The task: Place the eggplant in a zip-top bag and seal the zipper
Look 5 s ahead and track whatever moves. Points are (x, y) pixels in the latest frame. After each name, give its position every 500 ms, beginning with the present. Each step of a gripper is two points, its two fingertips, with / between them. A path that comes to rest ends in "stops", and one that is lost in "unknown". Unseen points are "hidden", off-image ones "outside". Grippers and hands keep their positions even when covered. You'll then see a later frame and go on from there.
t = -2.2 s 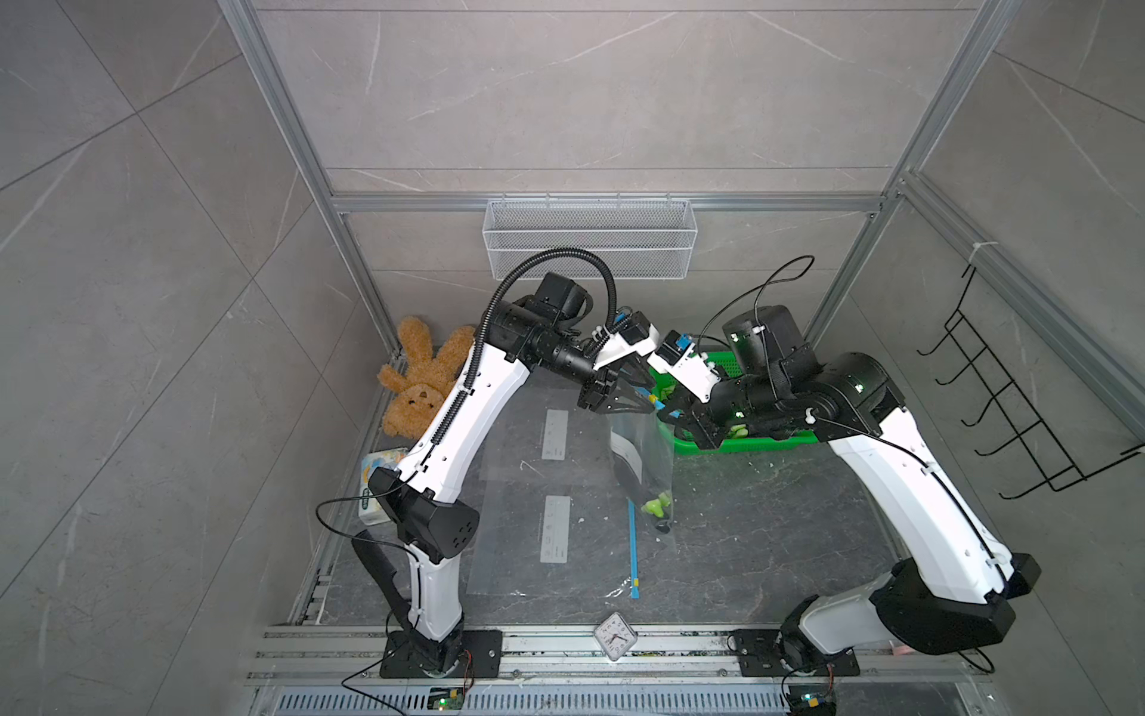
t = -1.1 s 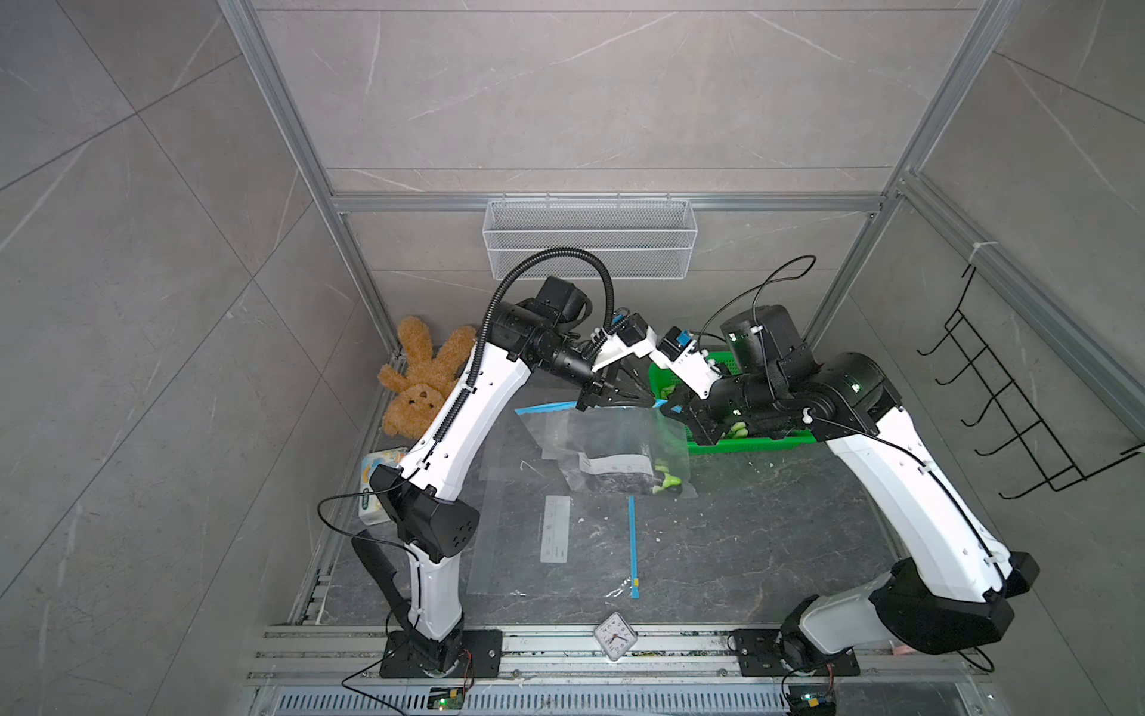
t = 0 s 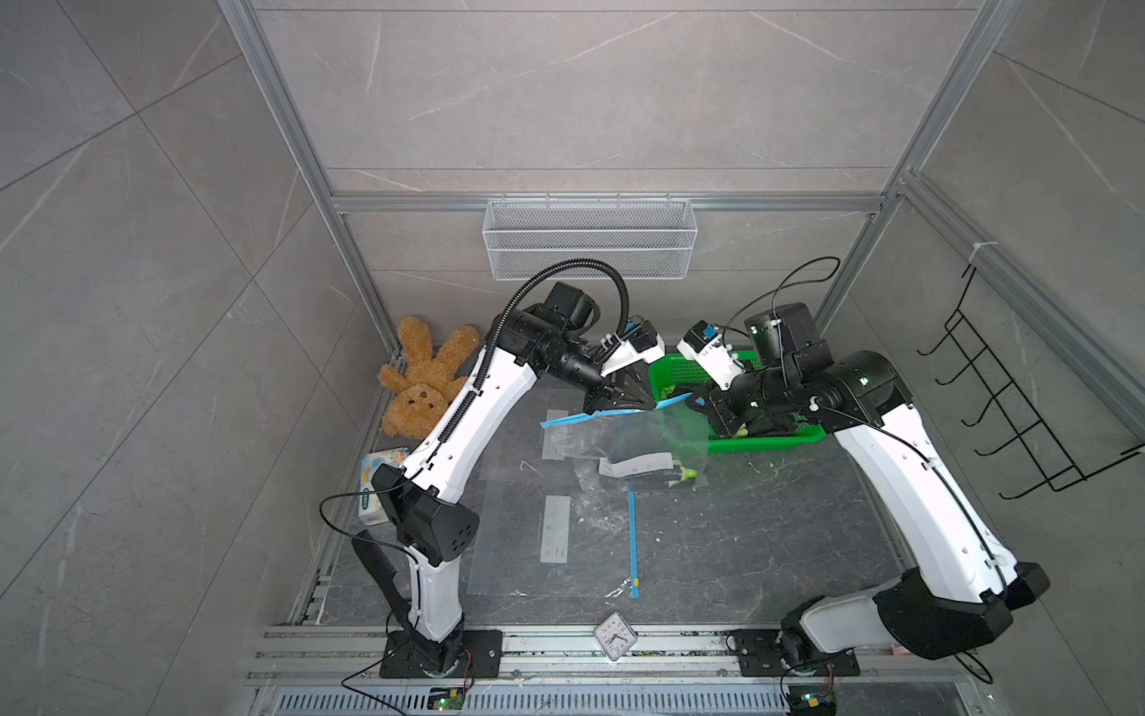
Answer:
clear zip-top bag with blue zipper: (633, 447) (657, 455) (656, 458) (648, 465) (647, 465) (647, 467) (668, 478) (718, 500) (749, 517) (753, 524) (757, 532)
bunch of dark eggplants: (649, 476) (664, 485) (651, 489) (630, 499) (631, 496) (633, 495) (649, 502) (679, 519) (700, 530) (707, 532) (713, 533)
robot's left gripper: (652, 404)/(652, 407) (638, 417)/(638, 419) (620, 426)/(620, 428) (612, 425)/(612, 427) (616, 417)/(617, 419) (616, 417)/(618, 422) (608, 397)/(622, 430) (562, 339)/(597, 368) (557, 369)/(594, 385) (556, 436)/(602, 437) (604, 486)/(644, 488)
robot's right gripper: (690, 403)/(691, 402) (722, 398)/(724, 397) (743, 395)/(744, 395) (713, 400)/(732, 385) (652, 424)/(663, 403) (650, 439)/(657, 426) (667, 436)/(668, 435) (736, 437)/(737, 437) (787, 476)/(796, 481) (795, 434)/(834, 452) (729, 461)/(759, 472)

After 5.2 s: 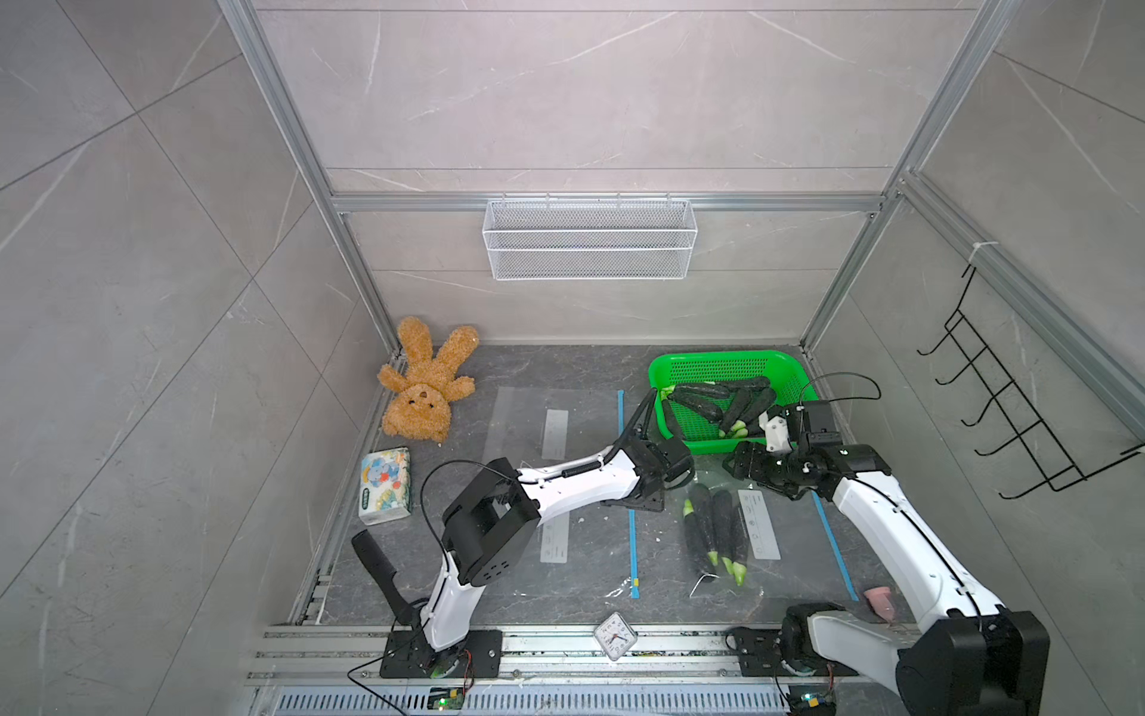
clear zip-top bag with yellow slider: (555, 533) (555, 533) (555, 533) (555, 533) (555, 532) (560, 528) (568, 521) (579, 515) (589, 512) (590, 501) (571, 456)
robot's left gripper: (613, 495)/(647, 498) (613, 517)/(640, 520) (616, 526)/(636, 528) (627, 528)/(627, 528) (621, 509)/(621, 509) (619, 503)/(619, 503) (619, 494)/(619, 494) (602, 492)/(619, 493) (609, 490)/(609, 490) (620, 474)/(620, 474) (541, 448)/(541, 448)
robot's right gripper: (724, 465)/(753, 476) (719, 474)/(747, 484) (718, 475)/(746, 484) (719, 472)/(746, 481) (699, 473)/(722, 479) (641, 493)/(659, 496) (626, 500)/(627, 501) (624, 492)/(625, 492) (634, 489)/(635, 489) (645, 467)/(667, 462) (696, 393)/(723, 394)

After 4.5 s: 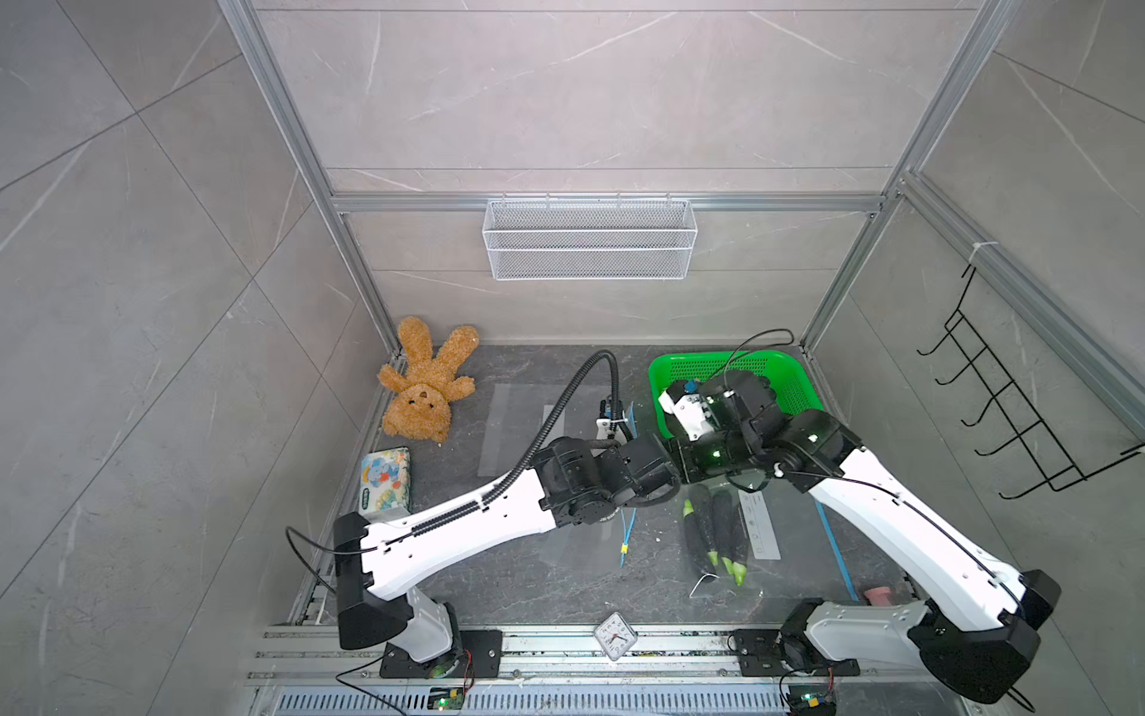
clear zip-top bag with yellow slider: (590, 501) (571, 456) (527, 429) (548, 462) (563, 475) (567, 476) (567, 476) (571, 476) stops
dark eggplant with green stem: (696, 405) (696, 405) (696, 405) (696, 405) (696, 405) (697, 403) (705, 389) (676, 388) (638, 376) (611, 369) (611, 380)
robot's left gripper: (620, 474)/(620, 474) (541, 448)/(541, 448) (521, 407)/(521, 407) (568, 426)/(569, 426) (597, 434)/(597, 434) stops
robot's right gripper: (645, 467)/(667, 462) (696, 393)/(723, 394) (710, 374)/(738, 383) (695, 390)/(719, 387) (689, 404)/(705, 399) (695, 414)/(702, 413) (708, 380)/(717, 379) (666, 389)/(673, 392) (612, 378)/(617, 381) (599, 375)/(605, 378) (599, 388)/(606, 391)

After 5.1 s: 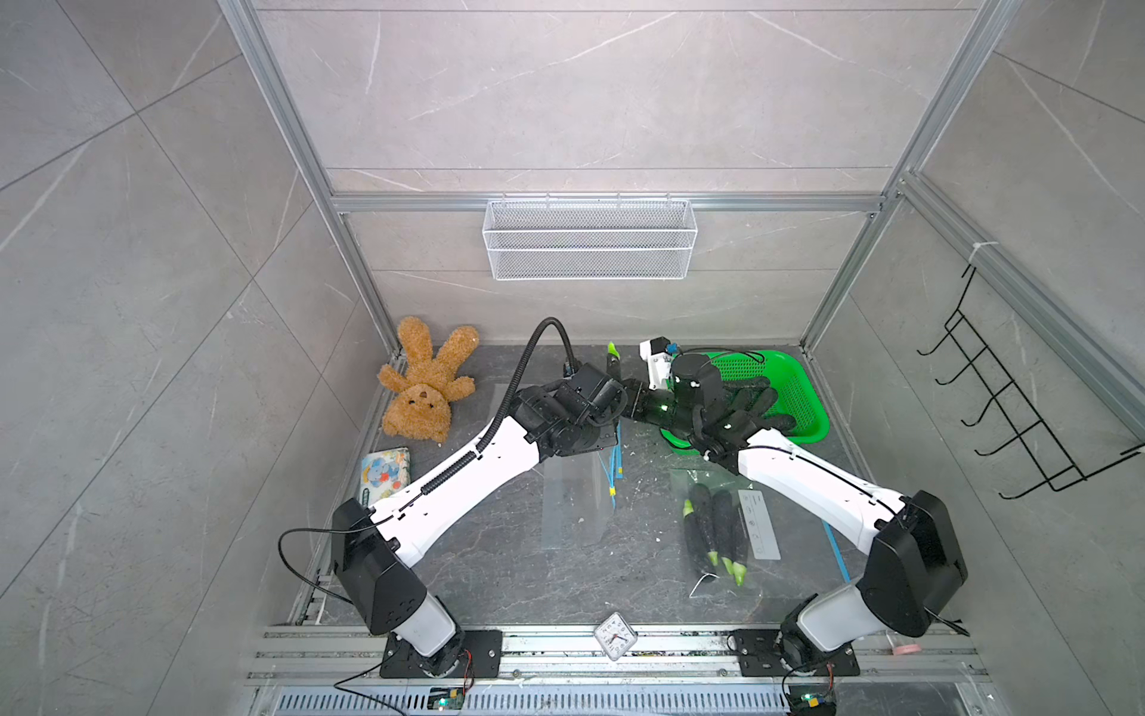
dark eggplant with green stem: (612, 383) (603, 422) (591, 447) (587, 458) stops
dark eggplant with green stem: (673, 417) hidden hidden hidden hidden (673, 417) (678, 413) (696, 401) (703, 397) (638, 369) (607, 377)
robot's right gripper: (602, 391)/(609, 393) (593, 419)/(601, 419) (598, 425)/(617, 423) (641, 397)/(662, 401) (695, 390)/(719, 398) (665, 418)/(688, 421) (673, 422)/(684, 422) (689, 403)/(700, 404) (694, 399)/(704, 401) (622, 369)/(629, 371) (593, 373)/(601, 375)

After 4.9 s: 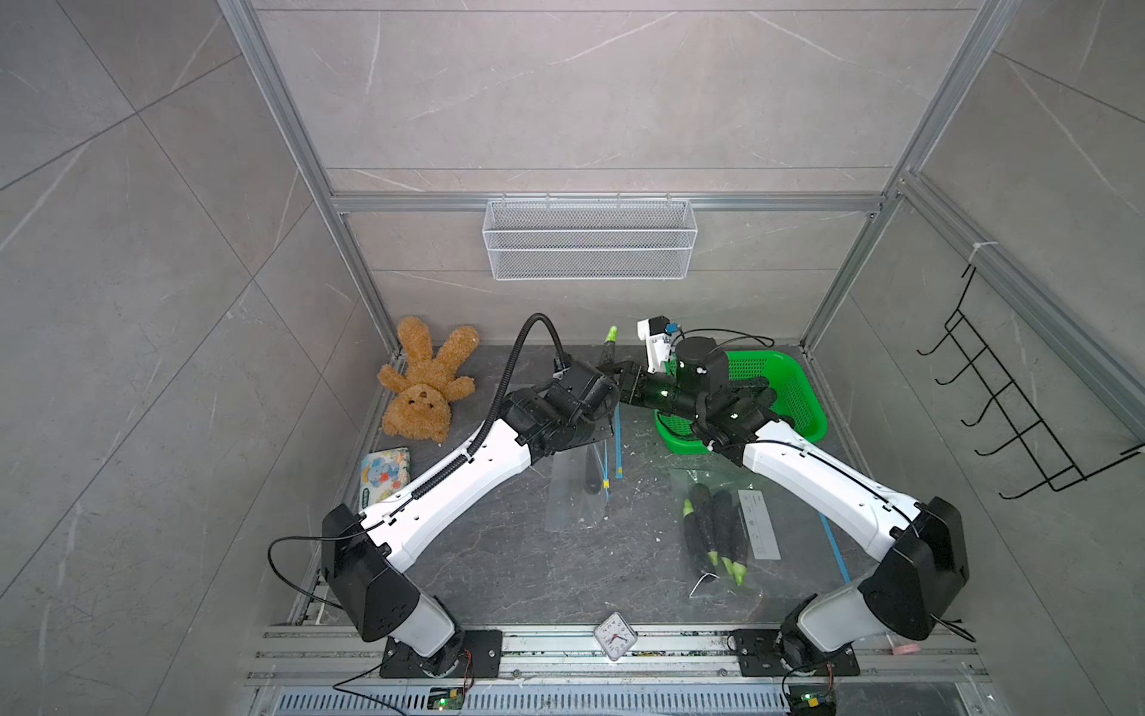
dark eggplant with green stem: (608, 371) (603, 405) (597, 426) (590, 448) (585, 466) (586, 467) (587, 467) (587, 467) (587, 467) (591, 466) (600, 464)
dark eggplant with green stem: hidden (735, 412) (735, 412) (735, 412) (735, 412) (735, 412) (735, 412) (738, 409) (747, 400) (706, 385) (652, 374)
robot's right gripper: (595, 372)/(602, 374) (594, 402)/(603, 403) (595, 420)/(605, 419) (607, 418)/(627, 414) (717, 359)/(743, 372) (726, 381)/(746, 391) (730, 386)/(752, 396) (732, 407)/(745, 413) (743, 393)/(755, 398) (700, 372)/(713, 374) (624, 356)/(634, 358)

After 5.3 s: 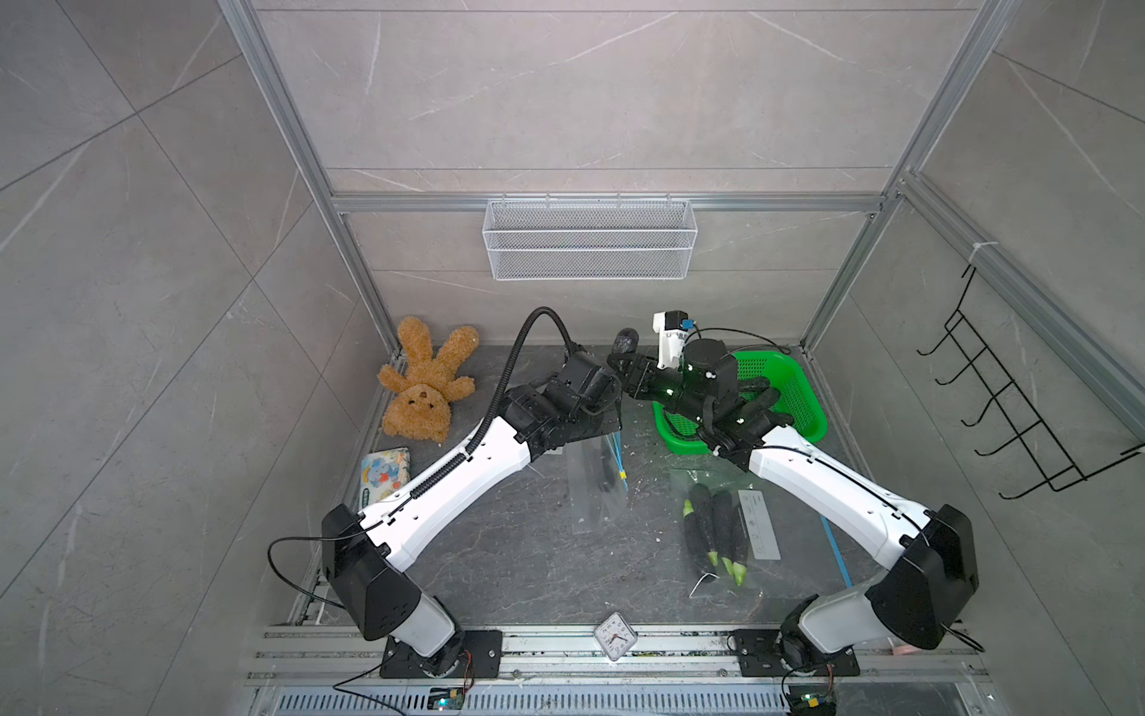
dark eggplant with green stem: (607, 462) (607, 462) (602, 465) (591, 469) stops
dark eggplant with green stem: (605, 464) (605, 464) (600, 467) (587, 473) stops
dark eggplant with green stem: (619, 367) (619, 365) (614, 386) (609, 426) (600, 460) stops
dark eggplant with green stem: (755, 408) (755, 408) (755, 408) (755, 408) (755, 408) (755, 408) (755, 408) (755, 408) (759, 405) (768, 395) (776, 383)
robot's right gripper: (609, 358)/(619, 360) (608, 344)/(619, 346) (607, 379)/(619, 380) (608, 398)/(621, 397) (605, 407)/(628, 405) (681, 348)/(711, 357) (721, 384)/(746, 397) (748, 395)/(772, 408) (749, 398)/(767, 408) (757, 401)/(768, 407) (756, 369)/(768, 375)

